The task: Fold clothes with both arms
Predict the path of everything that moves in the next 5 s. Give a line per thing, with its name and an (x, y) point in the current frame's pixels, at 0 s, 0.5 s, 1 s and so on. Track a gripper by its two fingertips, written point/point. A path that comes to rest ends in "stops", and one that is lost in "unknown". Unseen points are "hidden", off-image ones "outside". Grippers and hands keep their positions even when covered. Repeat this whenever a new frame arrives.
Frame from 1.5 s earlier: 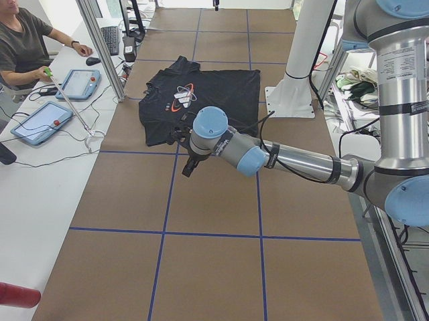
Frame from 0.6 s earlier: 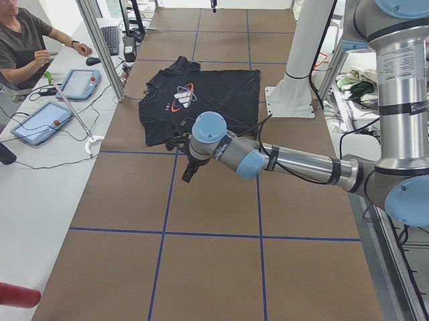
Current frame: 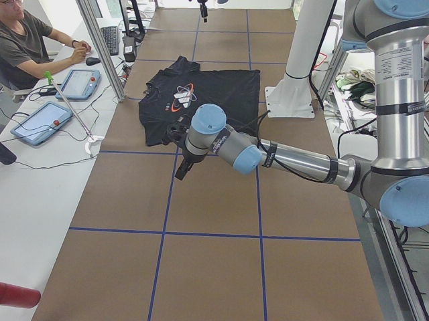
robot's left gripper: (180, 176)/(193, 158) (177, 182)/(189, 164) (177, 181)/(190, 162) (178, 176)/(191, 158) (177, 173)/(191, 156) (177, 173)/(191, 156) (178, 173)/(191, 156) (178, 174)/(191, 156) (178, 174)/(191, 157) (178, 175)/(191, 157) (169, 174)/(183, 157)
robot's right gripper: (205, 23)/(202, 19) (192, 36)/(190, 31) (181, 53)/(181, 47) (180, 64)/(180, 59) (176, 57)/(176, 53) (178, 58)/(179, 53) (180, 59)/(180, 57) (180, 58)/(180, 58) (177, 64)/(177, 64) (173, 75)/(173, 75) (168, 79)/(169, 78)

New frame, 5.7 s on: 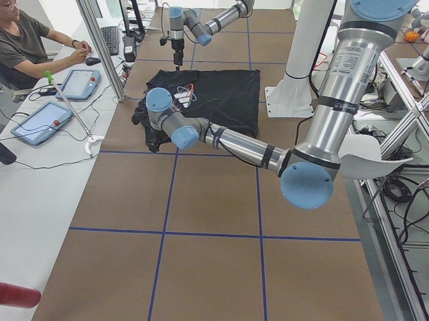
robot's left gripper: (157, 150)/(168, 133) (151, 142)/(161, 129) (144, 147)/(152, 137) (144, 147)/(150, 140) (147, 147)/(152, 140) (149, 145)/(150, 143) (150, 141)/(150, 140) (160, 129)/(160, 129) (167, 106)/(167, 106) (165, 101)/(165, 101) (163, 102)/(165, 97)
robot's right gripper: (178, 71)/(181, 66) (193, 60)/(194, 57) (198, 56)/(200, 52) stops

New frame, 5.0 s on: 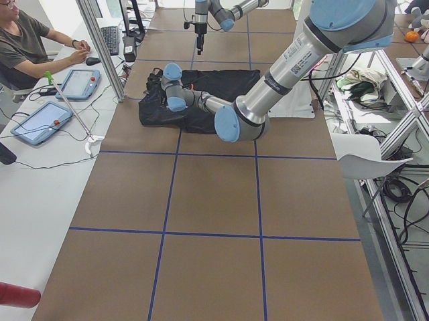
robot's left gripper: (163, 102)/(164, 97) (176, 106)/(179, 92) (184, 111)/(187, 95) (185, 111)/(187, 95) (185, 111)/(186, 95) (185, 110)/(186, 94) (185, 110)/(186, 94) (187, 113)/(188, 96) (211, 119)/(209, 102) (247, 128)/(243, 113) (252, 132)/(251, 117)
robot's right gripper: (199, 55)/(201, 52) (203, 63)/(209, 59) (230, 65)/(238, 61) (245, 69)/(253, 66) (252, 70)/(258, 66) (253, 72)/(260, 69) (254, 73)/(259, 71) (257, 70)/(257, 70) (258, 67)/(259, 66) stops

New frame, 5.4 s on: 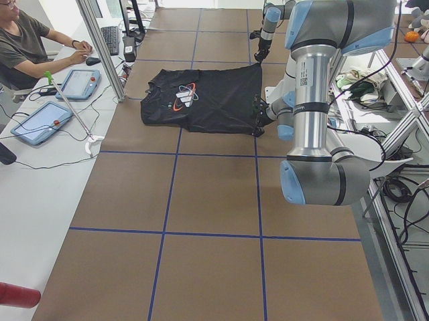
robot's left gripper: (250, 134)/(251, 119) (251, 136)/(254, 121) (250, 134)/(252, 125) (250, 130)/(251, 125) (250, 134)/(253, 122) (251, 134)/(253, 123) (251, 133)/(253, 126) (255, 120)/(255, 120) (260, 106)/(260, 106) (259, 105)/(259, 105) (247, 106)/(247, 106)
robot's right gripper: (258, 66)/(258, 66) (258, 66)/(258, 66) (258, 66)/(258, 66) (257, 66)/(258, 66) (257, 66)/(258, 66) (257, 66)/(258, 66) (257, 66)/(258, 66) (257, 66)/(257, 65) (254, 60)/(254, 60) (247, 53)/(247, 53) (236, 42)/(237, 42)

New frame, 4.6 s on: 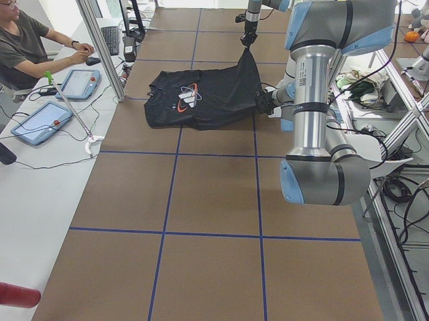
black printed t-shirt: (206, 96) (201, 96) (194, 96) (188, 97) (183, 96) (181, 97) stops
robot's left gripper: (258, 105)/(258, 105) (245, 106)/(245, 106) (227, 109)/(227, 109) (194, 103)/(194, 103) (165, 109)/(165, 109) (160, 120)/(160, 120) (159, 126)/(155, 120) (157, 123)/(149, 109) (157, 118)/(149, 103) stops
robot's right gripper: (246, 52)/(246, 51) (235, 41)/(235, 41) (218, 44)/(219, 43) (202, 46)/(202, 46) (188, 48)/(189, 48) (176, 56)/(176, 56) (167, 64)/(170, 62) (167, 59)/(177, 55) (191, 60)/(201, 58) (203, 67)/(212, 65) (206, 72)/(214, 69)

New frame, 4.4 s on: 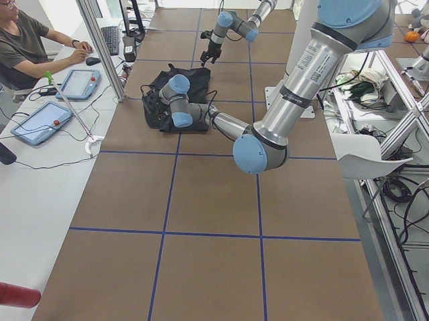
black printed t-shirt: (180, 99) (180, 99) (180, 99) (181, 97) (185, 95) (203, 87) (218, 87) (227, 87) stops
robot's left gripper: (157, 118)/(149, 102) (157, 119)/(149, 103) (157, 120)/(149, 104) (157, 121)/(149, 105) (158, 119)/(149, 104) (160, 116)/(152, 100) (169, 109)/(161, 93) (201, 114)/(193, 100) (216, 121)/(210, 110) (215, 124)/(211, 115) (212, 118)/(211, 117)
robot's right gripper: (202, 66)/(211, 64) (206, 72)/(214, 69) (206, 74)/(213, 71) (207, 72)/(208, 72) (213, 62)/(213, 62) (240, 58)/(241, 58) (270, 65)/(272, 64) (250, 57)/(259, 53) (239, 52)/(249, 49) stops

